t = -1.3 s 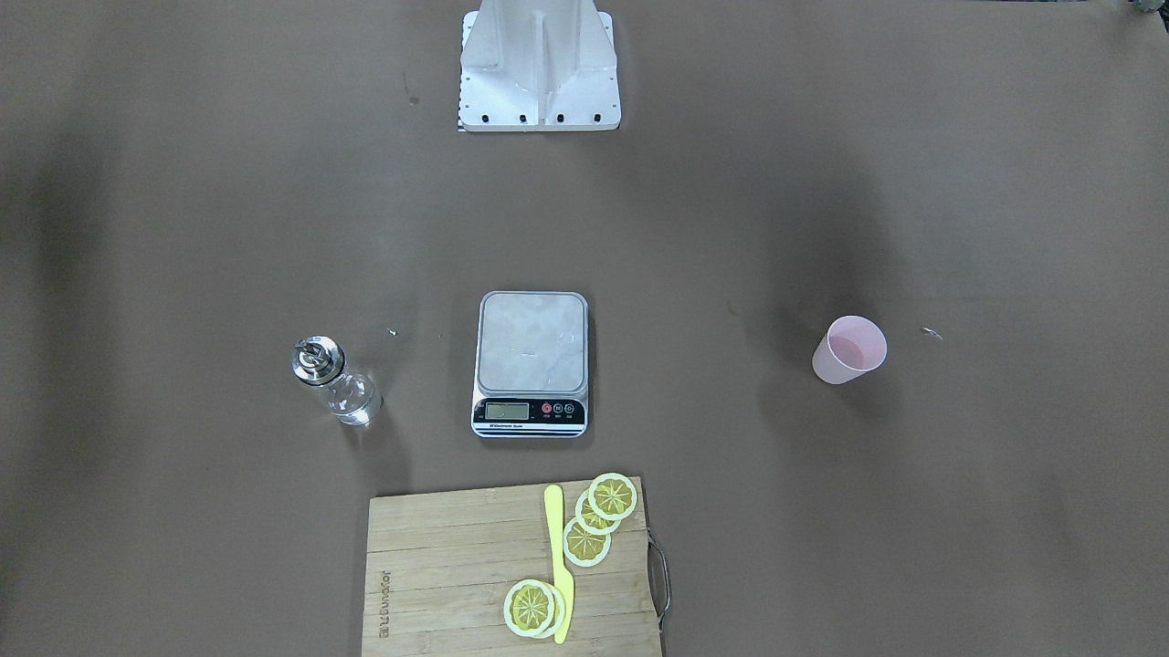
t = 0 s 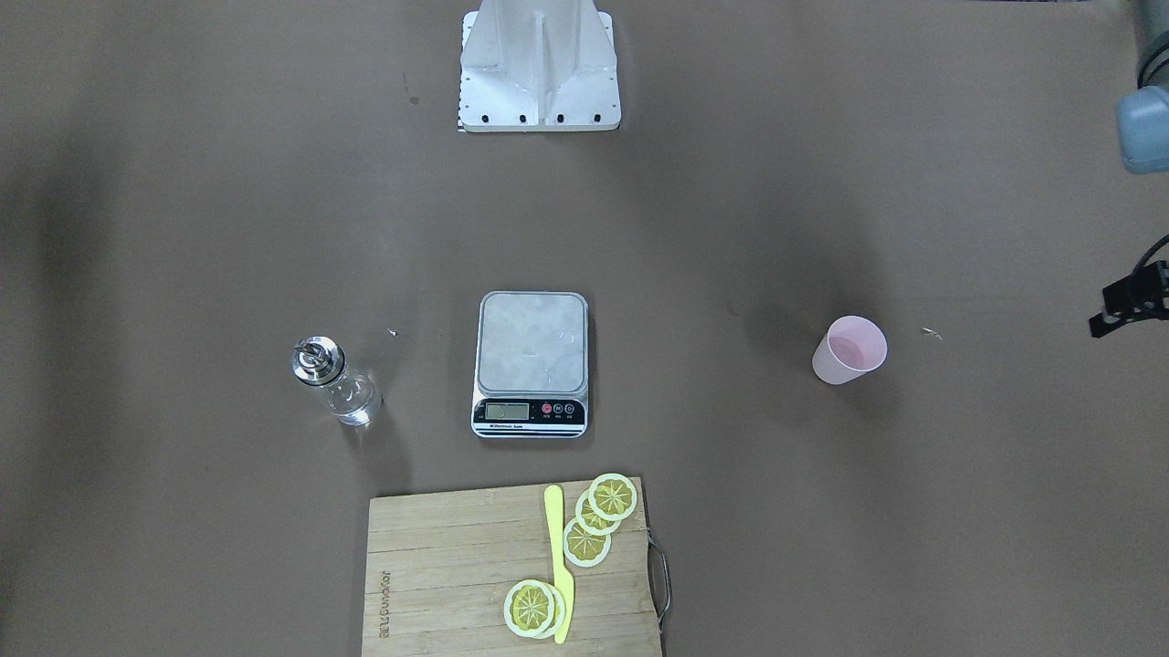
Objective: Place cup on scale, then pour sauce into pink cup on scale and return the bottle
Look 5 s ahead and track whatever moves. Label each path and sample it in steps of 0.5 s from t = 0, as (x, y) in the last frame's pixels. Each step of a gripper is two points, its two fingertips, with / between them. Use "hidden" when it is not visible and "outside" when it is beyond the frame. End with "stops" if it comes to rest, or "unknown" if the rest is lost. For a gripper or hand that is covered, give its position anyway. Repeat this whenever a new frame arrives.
pink cup: (849, 349) (849, 349) (849, 349) (849, 349) (849, 349) (849, 349) (844, 349) (803, 349) (728, 334) (642, 317) (556, 302)
robot's left gripper: (1163, 346)/(1084, 331) (957, 335)/(885, 328) (937, 333)/(867, 325) (936, 346)/(877, 339) (913, 347)/(870, 343) (897, 354)/(858, 350) (873, 353)/(871, 353) (842, 351)/(841, 351) (738, 326)/(736, 326) (626, 297)/(624, 298) (577, 298)/(575, 298)

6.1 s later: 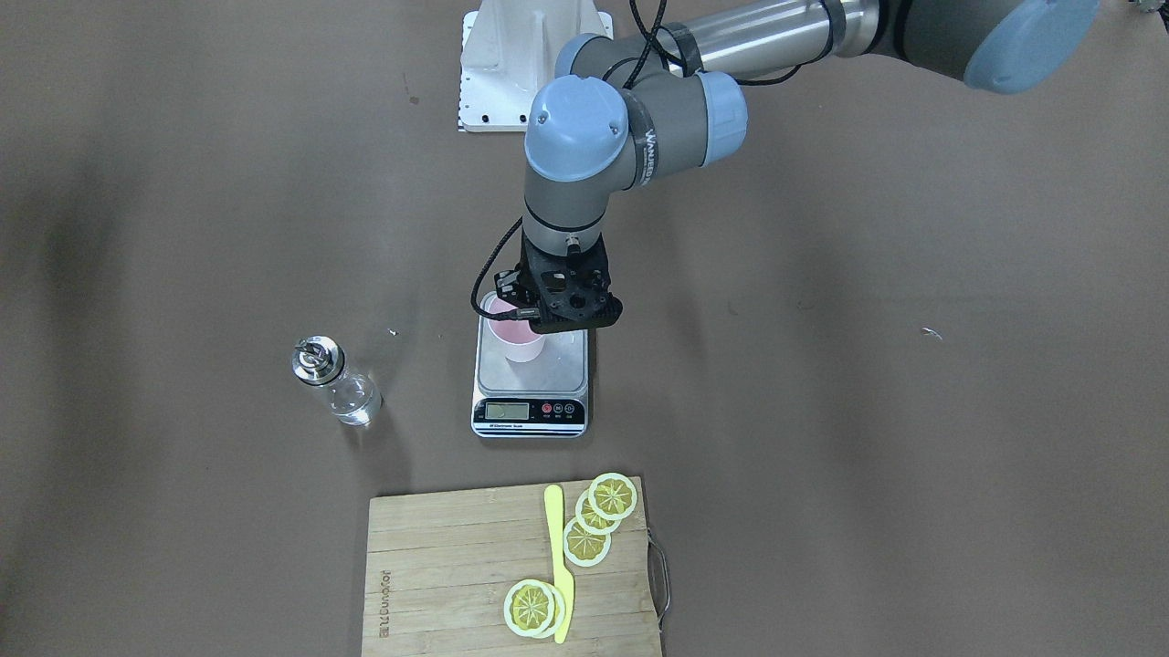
robot's left gripper: (548, 317)/(546, 318) (567, 311)/(535, 314) (683, 282)/(605, 282) (830, 297)/(745, 292) (912, 316)/(824, 306) (932, 319)/(844, 309) (941, 320)/(853, 310) stops
robot's right gripper: outside outside outside outside outside (100, 272)/(14, 317) (193, 263)/(115, 311) (276, 252)/(206, 298) (317, 263)/(249, 305) (338, 288)/(272, 329) (349, 314)/(286, 355)

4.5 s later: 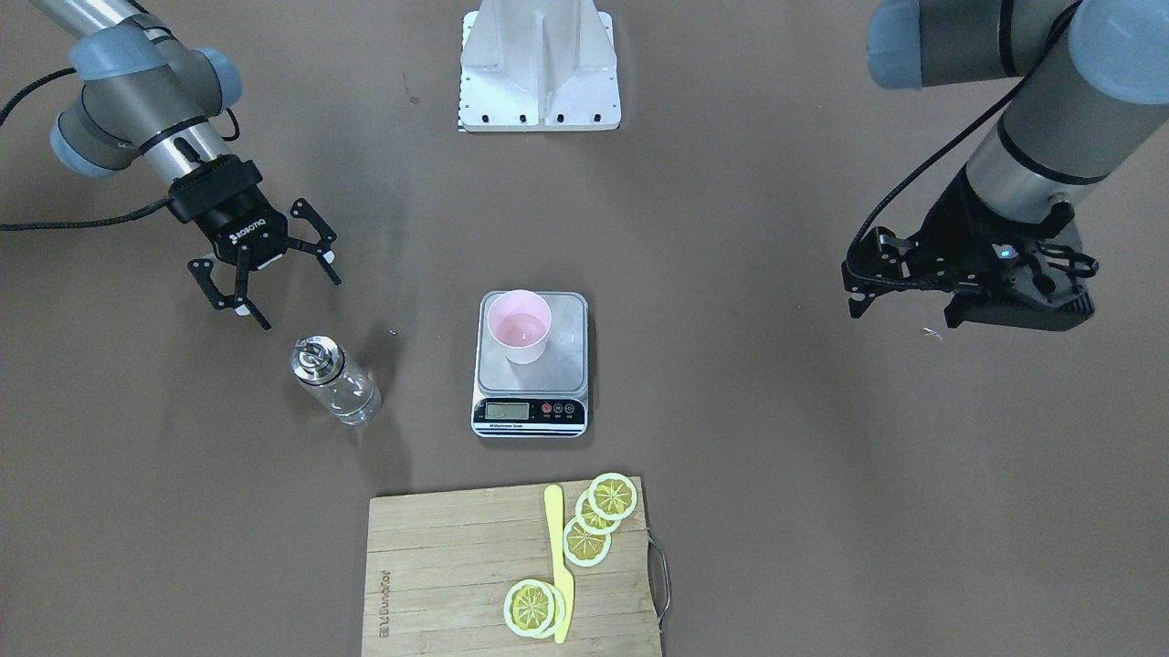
robot's right gripper: (338, 287)/(272, 327) (349, 313)/(286, 355) (349, 316)/(287, 357) (355, 340)/(294, 378) (362, 351)/(300, 388) (378, 367)/(317, 404) (374, 377)/(313, 413) (372, 380)/(314, 414) (378, 379)/(320, 414) (383, 383)/(334, 413) (381, 384)/(336, 413)

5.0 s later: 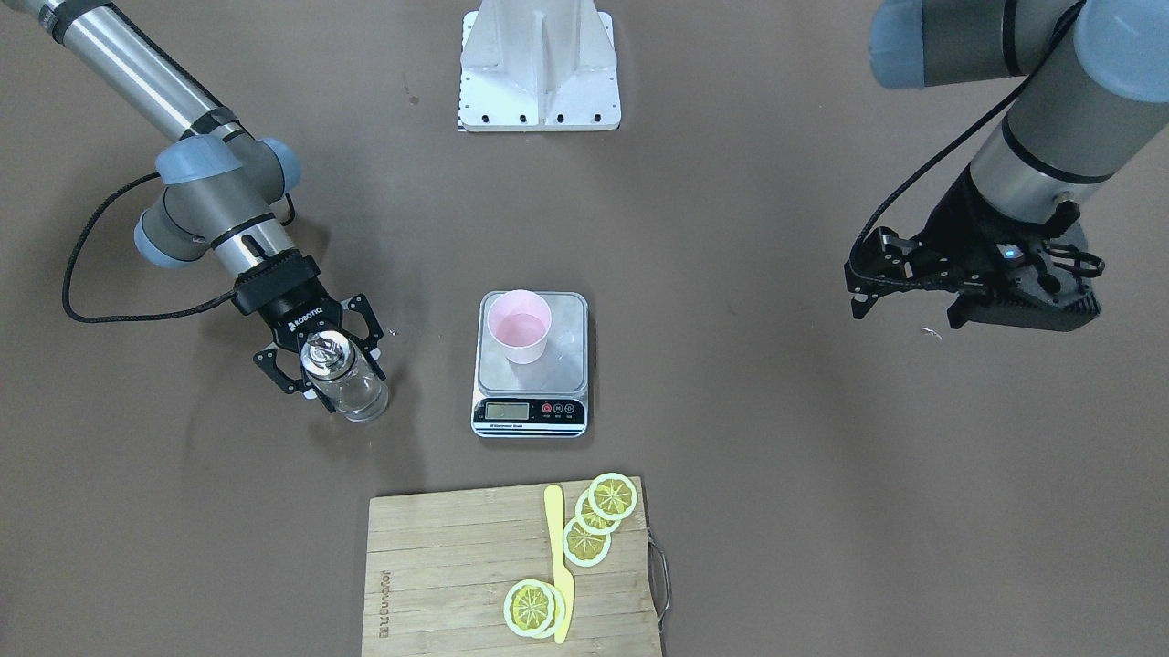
glass bottle with metal spout: (345, 376) (334, 358) (323, 340) (311, 322) (334, 315) (349, 313) (355, 315) (362, 317) (375, 321) stops
robot's left gripper: (947, 321)/(858, 311) (949, 321)/(860, 311) (974, 322)/(884, 311) (1056, 320)/(966, 302) (1154, 310)/(1066, 287) outside/(1106, 267) outside/(1132, 268) outside/(1152, 277) outside/(1158, 277) outside/(1163, 277) outside/(1167, 277)
robot's right gripper: (381, 384)/(336, 412) (379, 371)/(332, 400) (355, 342)/(301, 369) (334, 330)/(280, 352) (350, 330)/(302, 345) (353, 315)/(313, 326) (349, 310)/(313, 319) (345, 319)/(313, 327) (371, 336)/(343, 345) (374, 340)/(350, 348) (361, 338)/(342, 345)

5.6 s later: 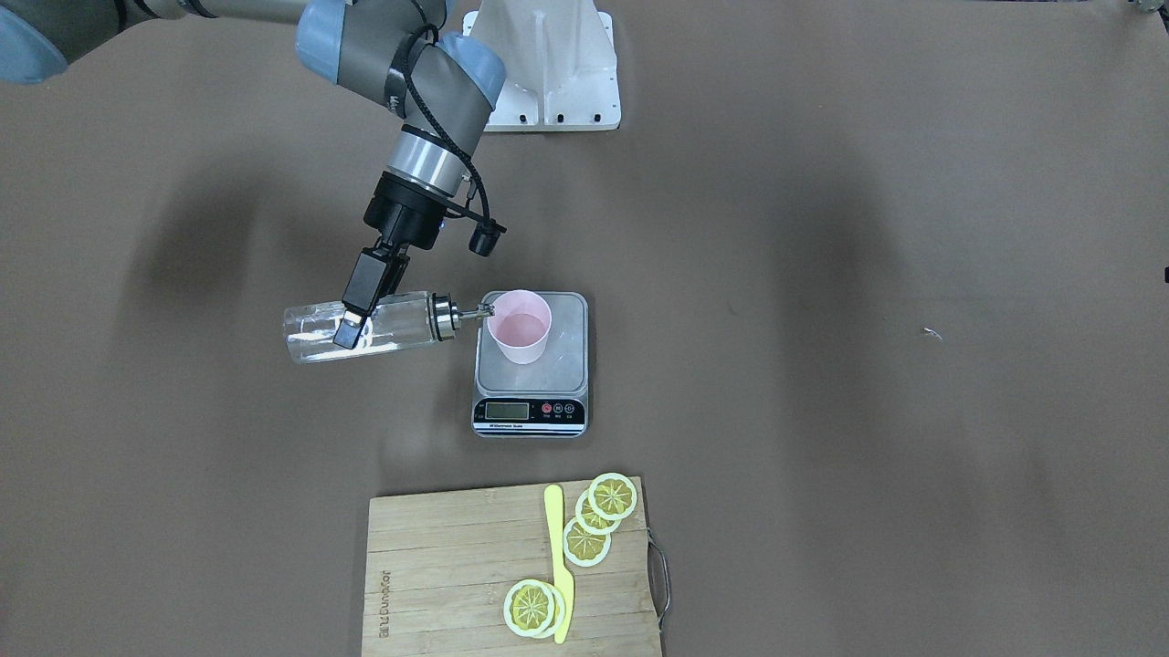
glass bottle with metal spout: (374, 327) (372, 329) (373, 328) (377, 324) (380, 319) (389, 316) (397, 312) (375, 300) (353, 287) (324, 299) (302, 319)
robot's right gripper: (356, 339)/(341, 346) (348, 342)/(337, 349) (351, 341)/(341, 348) (354, 340)/(344, 347) (356, 337)/(344, 343) (378, 334)/(355, 340) (403, 322)/(365, 332) (396, 317)/(347, 334) (388, 302)/(336, 324) (359, 302)/(306, 326) (337, 334)/(285, 357)

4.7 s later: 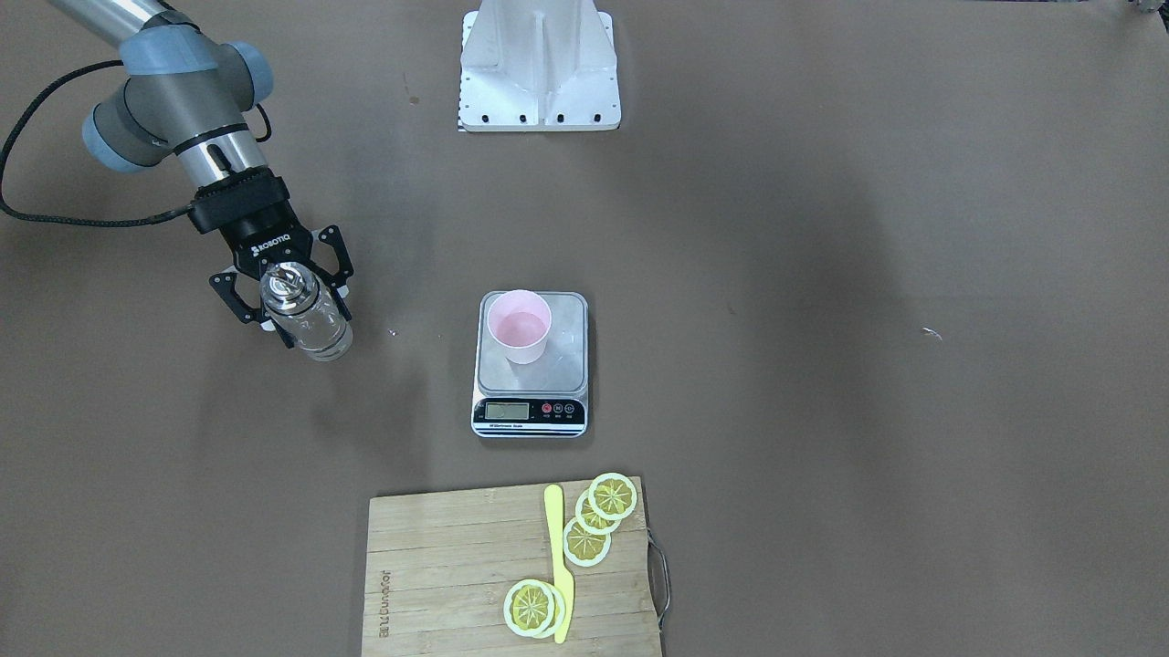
glass bottle with metal spout: (307, 312) (298, 325) (294, 334) (299, 334) (304, 334) stops
robot's right gripper: (347, 321)/(295, 344) (333, 341)/(282, 364) (325, 349)/(275, 372) (328, 351)/(279, 374) (341, 345)/(293, 368) (344, 345)/(297, 368) (347, 344)/(299, 367) (351, 331)/(284, 364) (343, 330)/(275, 363) (338, 325)/(270, 357) (354, 309)/(288, 341)

